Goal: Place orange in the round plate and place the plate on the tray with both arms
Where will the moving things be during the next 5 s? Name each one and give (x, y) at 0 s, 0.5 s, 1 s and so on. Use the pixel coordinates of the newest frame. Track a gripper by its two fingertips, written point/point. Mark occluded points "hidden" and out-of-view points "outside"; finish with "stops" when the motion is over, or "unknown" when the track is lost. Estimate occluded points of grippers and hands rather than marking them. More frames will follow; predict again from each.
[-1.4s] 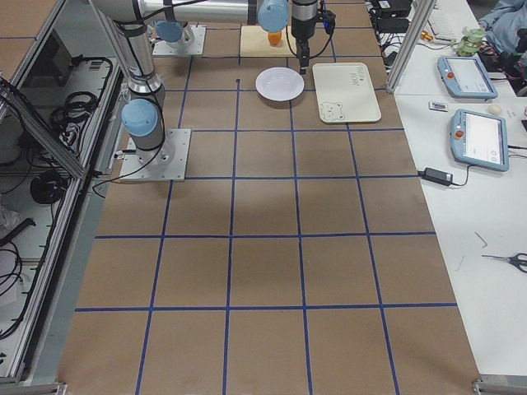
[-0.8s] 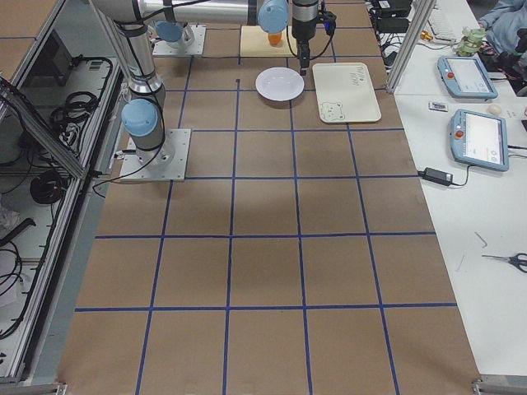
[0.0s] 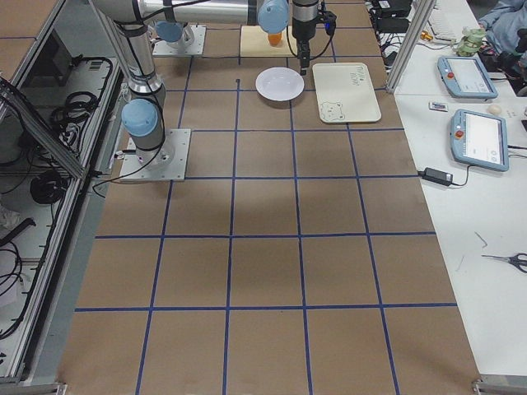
orange: (274, 38) (274, 38) (274, 38) (274, 38) (274, 38) (274, 38) (274, 38) (274, 38) (274, 38) (281, 42) (288, 46)
robot's left gripper: outside outside outside outside outside/(277, 2) (273, 8)/(276, 17) (274, 17)/(277, 26) (276, 26)/(278, 34) (276, 31)/(278, 39) (276, 33)/(278, 40) (292, 25)/(294, 32)

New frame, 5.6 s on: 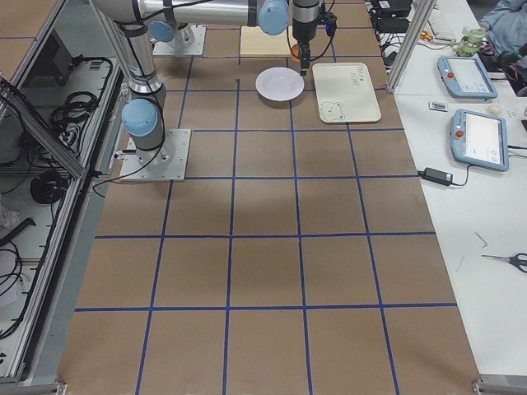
orange: (297, 52) (289, 70) (287, 75) (285, 79) hidden hidden hidden hidden (285, 79) stops
robot's left gripper: (299, 49)/(303, 54) (289, 69)/(293, 74) (287, 69)/(293, 75) (297, 38)/(303, 46) outside/(297, 5) outside outside stops
robot's right gripper: (301, 60)/(303, 76) (301, 60)/(303, 76) (301, 61)/(303, 76) (301, 62)/(303, 77) (298, 65)/(298, 83) (286, 82)/(285, 101) (281, 88)/(279, 106) (278, 88)/(276, 106) stops

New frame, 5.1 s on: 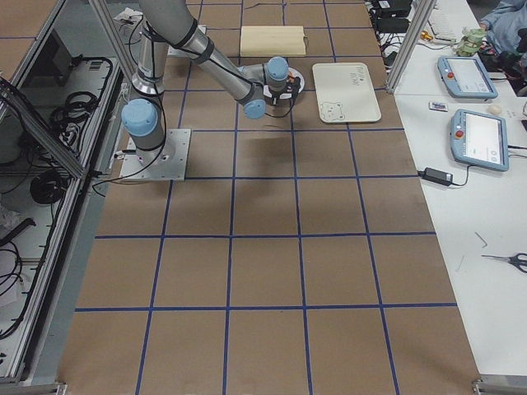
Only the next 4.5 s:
orange: (285, 79) (287, 78) (304, 75) (323, 73) (343, 71) hidden hidden (348, 85) stops
white round plate: (280, 83) (281, 82) (297, 81) (316, 79) (335, 78) (339, 81) (339, 84) stops
robot's right gripper: (277, 91)/(275, 103) (279, 95)/(278, 96) (286, 87)/(286, 89) (310, 82)/(310, 84) (336, 89)/(335, 90) (335, 96)/(335, 98) (342, 92)/(339, 103) (347, 77)/(344, 92) (331, 44)/(332, 60) (308, 49)/(311, 65)

